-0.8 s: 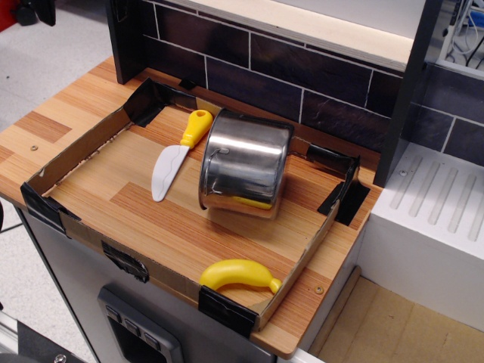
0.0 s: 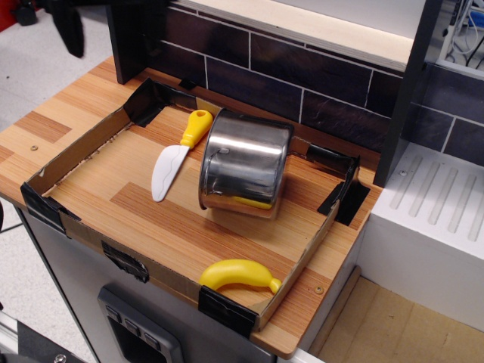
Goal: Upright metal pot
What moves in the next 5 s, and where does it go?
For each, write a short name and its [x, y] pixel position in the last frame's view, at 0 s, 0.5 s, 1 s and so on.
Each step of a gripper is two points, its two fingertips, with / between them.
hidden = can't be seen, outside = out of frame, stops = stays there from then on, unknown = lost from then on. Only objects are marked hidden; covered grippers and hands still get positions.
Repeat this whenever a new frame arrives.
stainless steel pot: [245, 164] [245, 164] [245, 164] [245, 164] [247, 161] [249, 159] [256, 158] [227, 138] [199, 129] [199, 138] [214, 149]
black robot gripper: [79, 57]/[154, 54] [115, 99]/[190, 100] [155, 132]/[220, 138] [162, 144]/[225, 149] [173, 158]/[230, 163] [183, 171]/[234, 177] [194, 173]/[221, 176] [190, 149]/[204, 153] [175, 133]/[186, 140] [186, 143]/[195, 152] [205, 149]/[228, 163]

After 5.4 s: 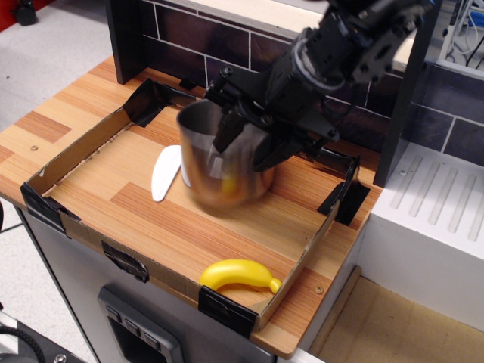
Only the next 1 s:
black robot gripper: [219, 151]/[256, 169] [220, 113]/[282, 117] [222, 91]/[298, 85]

